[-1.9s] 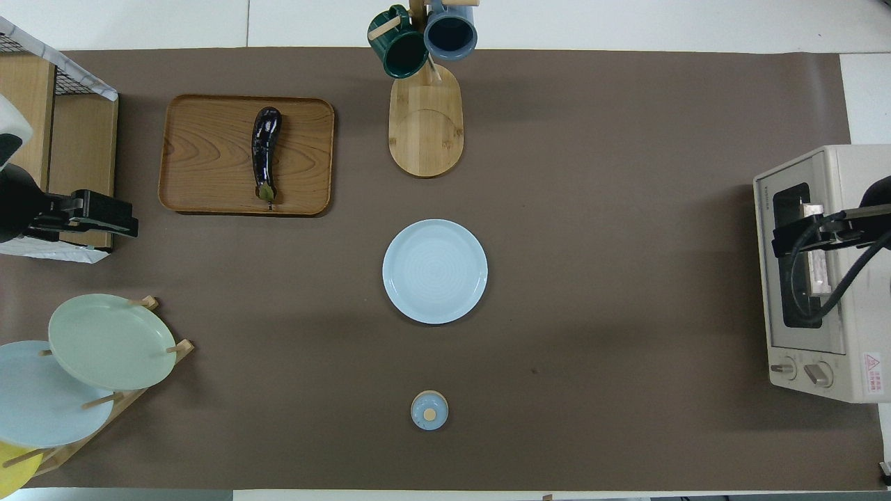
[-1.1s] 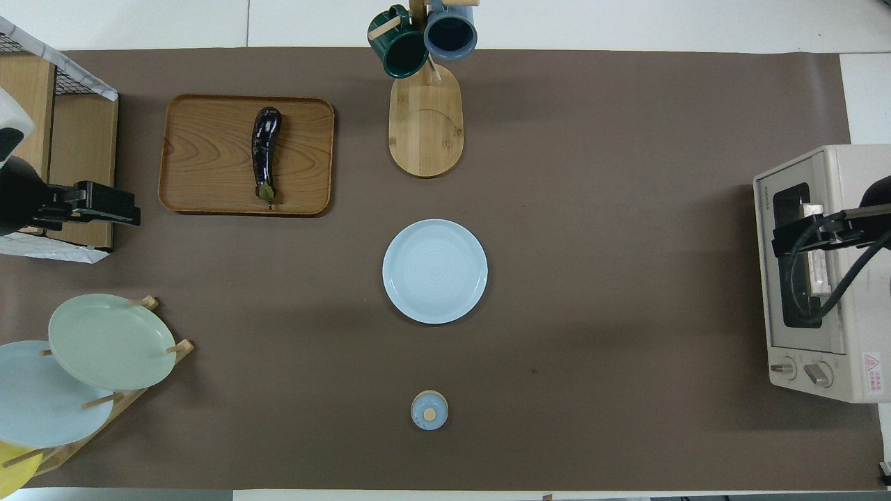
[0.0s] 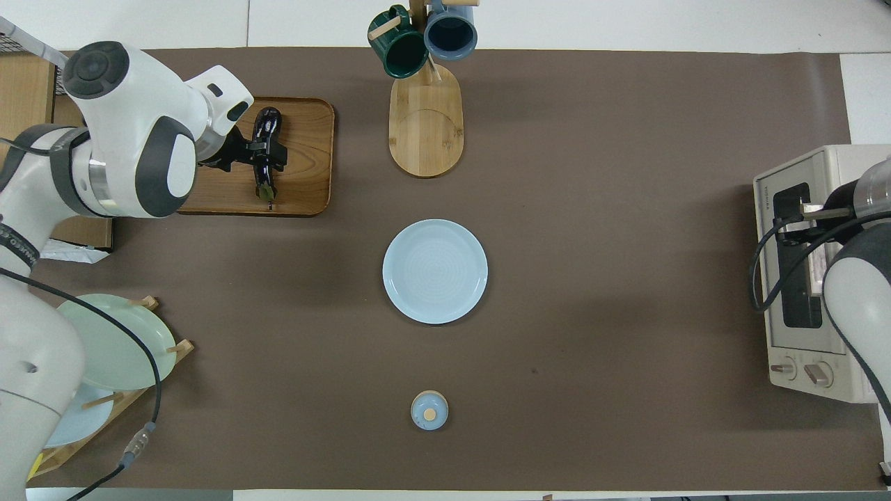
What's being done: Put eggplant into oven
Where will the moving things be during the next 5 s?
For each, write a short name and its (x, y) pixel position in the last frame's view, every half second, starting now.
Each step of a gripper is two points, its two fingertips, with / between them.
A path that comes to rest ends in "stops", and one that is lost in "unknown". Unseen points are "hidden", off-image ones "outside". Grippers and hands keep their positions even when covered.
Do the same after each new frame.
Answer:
dark purple eggplant: (265, 153) (265, 153) (265, 153) (263, 162) (262, 170) (298, 198) (383, 249) (434, 280) (434, 281) (429, 278) (426, 276)
oven door with glass window: (799, 253) (799, 253) (799, 253) (775, 254) (751, 255) (734, 257) (726, 260) stops
robot's left gripper: (276, 162)/(227, 164) (285, 150)/(238, 148) (288, 154)/(243, 150) (280, 157)/(253, 155) (263, 156)/(244, 156) (332, 226)/(311, 229) (427, 276)/(408, 279) (440, 276)/(423, 280) (445, 277)/(424, 281) (410, 250)/(358, 258) (245, 214)/(185, 221)
robot's right gripper: (791, 237)/(787, 237) (821, 257)/(820, 257) (820, 256)/(820, 256) (790, 255)/(790, 255) (732, 256)/(731, 256) (683, 254)/(683, 254) (669, 257)/(668, 257) (638, 257)/(638, 257) (614, 246)/(586, 246) (629, 245)/(579, 245) (585, 235)/(533, 242)

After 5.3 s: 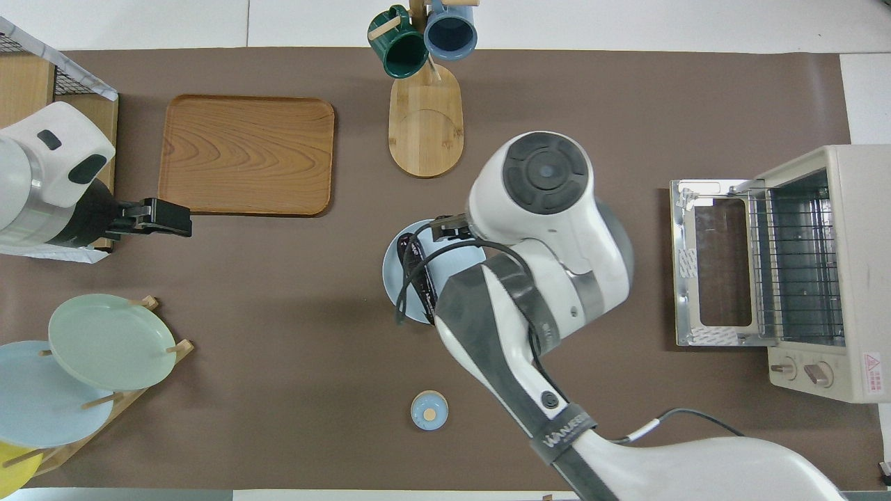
dark purple eggplant: (420, 276) hidden (423, 277) (421, 277) (432, 271) (489, 255) hidden hidden hidden hidden hidden
light blue plate: (434, 271) (434, 271) (434, 271) (434, 271) (447, 263) (531, 246) (672, 230) hidden hidden hidden (789, 257)
robot's left gripper: (183, 225)/(117, 230) (145, 235)/(70, 238) (134, 219)/(57, 222) stops
robot's right gripper: (513, 225)/(457, 234) (413, 254)/(361, 263) (393, 271)/(351, 285) (391, 278)/(373, 284) (392, 279)/(391, 280) (475, 254)/(474, 255) (637, 250)/(635, 250) (710, 275)/(708, 275) (746, 272)/(744, 273) (756, 275)/(753, 276) (754, 267)/(725, 276)

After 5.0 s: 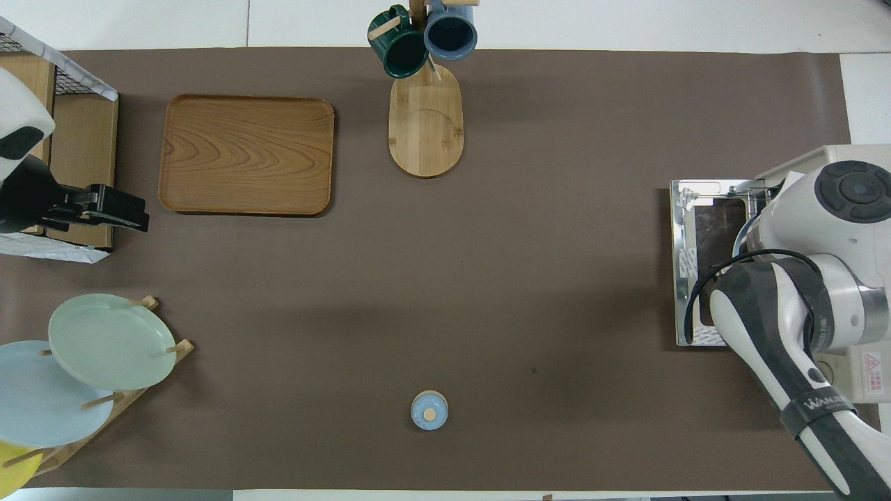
light blue plate: (788, 256) (809, 266) (786, 262) (785, 262) (795, 262) hidden hidden hidden hidden hidden hidden
oven door with glass window: (721, 262) (721, 262) (721, 262) (721, 262) (725, 261) (762, 257) (792, 254) (799, 253) stops
robot's right gripper: (756, 268)/(727, 277) (694, 252)/(691, 253) (665, 252)/(664, 252) (664, 258)/(664, 258) (675, 258)/(675, 258) (744, 243)/(743, 244) (809, 240)/(808, 240) (821, 213)/(816, 215) (816, 215)/(772, 228) (831, 230)/(761, 246) (848, 232)/(778, 245)

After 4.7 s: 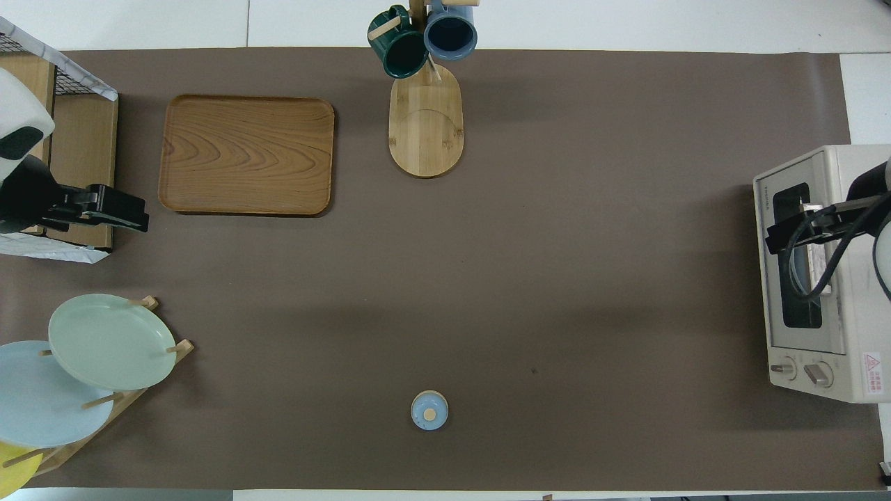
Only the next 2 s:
robot's right gripper: (845, 231)/(774, 244) (852, 232)/(781, 244) (856, 232)/(785, 244) (853, 231)/(783, 244) (865, 232)/(793, 243)

